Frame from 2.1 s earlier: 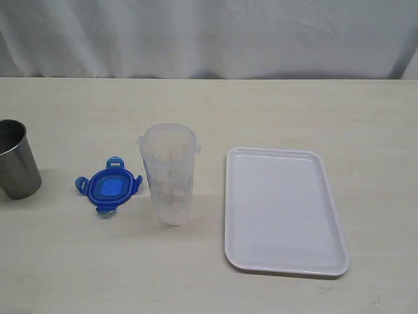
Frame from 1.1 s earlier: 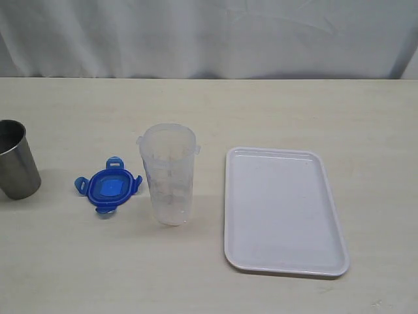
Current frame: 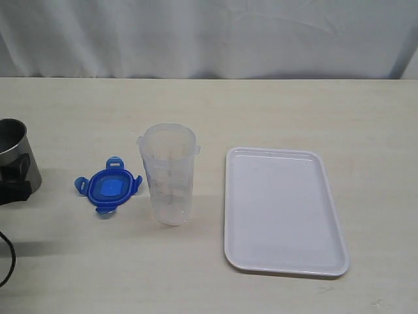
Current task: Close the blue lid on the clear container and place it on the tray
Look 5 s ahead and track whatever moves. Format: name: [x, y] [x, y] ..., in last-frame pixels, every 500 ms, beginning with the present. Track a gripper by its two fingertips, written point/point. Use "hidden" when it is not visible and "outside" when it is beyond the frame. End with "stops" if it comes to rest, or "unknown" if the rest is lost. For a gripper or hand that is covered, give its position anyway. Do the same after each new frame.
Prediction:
stainless steel cup: [14, 158] [14, 158] [14, 158] [14, 158] [15, 157] [16, 157] [24, 156] [33, 136] [73, 101] [108, 91] [122, 94]
robot's left gripper: outside/[30, 159] outside/[30, 163] outside/[37, 164] outside/[41, 161] outside/[42, 154] outside/[43, 150] outside/[44, 151] [19, 134]/[62, 141] [76, 81]/[114, 97] [103, 77]/[138, 100] [123, 79]/[152, 113]

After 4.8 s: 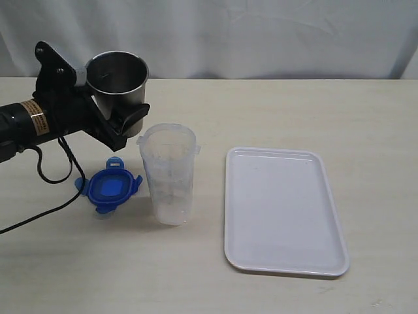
stainless steel cup: [119, 94] [128, 94] [132, 94] [134, 94] [135, 95] [135, 94] [133, 93] [120, 83] [92, 60] [71, 51] [61, 67]
robot's left gripper: [116, 78]/[147, 108] [129, 76]/[156, 115] [136, 74]/[158, 120] [138, 72]/[156, 121] [138, 71]/[156, 121] [137, 70]/[155, 120] [137, 70]/[155, 120] [127, 69]/[157, 103] [83, 49]/[120, 61] [58, 26]/[96, 33] [44, 57]/[78, 61]

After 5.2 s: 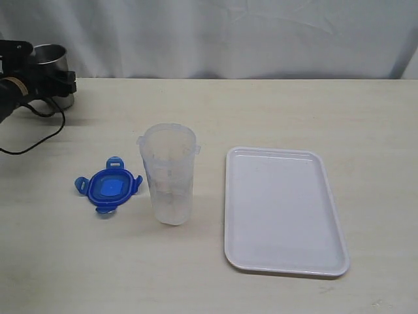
stainless steel cup: [54, 77] [56, 75] [60, 78] stops
robot's left gripper: [41, 68]/[74, 71] [43, 67]/[76, 72] [49, 70]/[81, 76] [49, 71]/[81, 76] [49, 71]/[81, 75] [55, 72]/[87, 79] [50, 72]/[88, 79] [56, 79]/[93, 87] [38, 97]/[75, 102] [5, 84]/[51, 83] [54, 89]/[90, 90]

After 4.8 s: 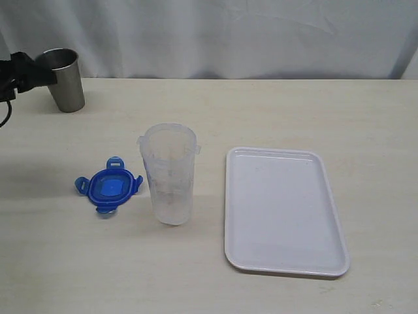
blue lid with four tabs: [110, 186] [110, 186] [110, 186] [110, 186] [110, 186] [110, 186] [110, 186] [110, 186] [112, 188] [110, 186] [91, 162]
robot's left gripper: [18, 93]/[59, 78] [31, 79]/[81, 97] outside/[36, 137] [36, 160]/[89, 161] [48, 169]/[101, 172] [61, 180]/[91, 181] [68, 184]/[94, 183] [73, 186]/[98, 184] [83, 189]/[92, 188] [85, 188]/[89, 188] [72, 157]/[76, 158]

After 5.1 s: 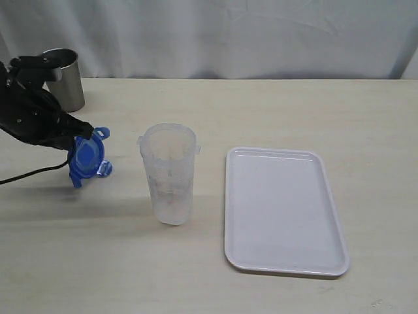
blue lid with four tabs: [87, 156] [115, 67] [152, 71] [171, 84] [177, 92] [177, 95] [173, 101] [174, 98] [172, 101] [169, 105] [166, 108]
robot's left gripper: [69, 143]/[73, 144] [90, 53]/[94, 57] [136, 47]/[138, 53] [148, 61]/[148, 67] [159, 64]/[159, 70] [158, 65]/[158, 71] [158, 74]/[158, 80] [153, 69]/[154, 75] [151, 73]/[152, 79] [152, 76]/[153, 82] [147, 83]/[148, 89]

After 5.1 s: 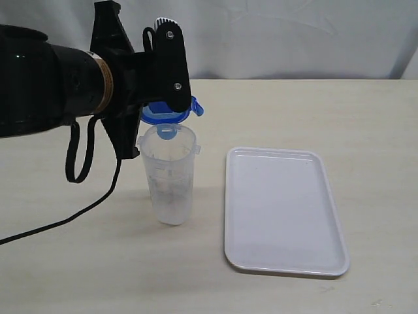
blue lid with four tabs: [165, 108] [165, 77] [161, 71] [155, 73] [157, 81] [165, 92] [170, 95] [171, 101] [165, 111] [162, 110] [166, 107]
robot's left gripper: [147, 80]/[147, 86] [127, 23]/[128, 30] [145, 60]/[146, 67] [127, 52]/[129, 58] [138, 57]/[140, 64] [148, 76]/[149, 82] [149, 74]/[150, 80] [154, 77]/[155, 83] [143, 99]/[144, 105] [128, 86]/[130, 92] [141, 91]/[142, 97]

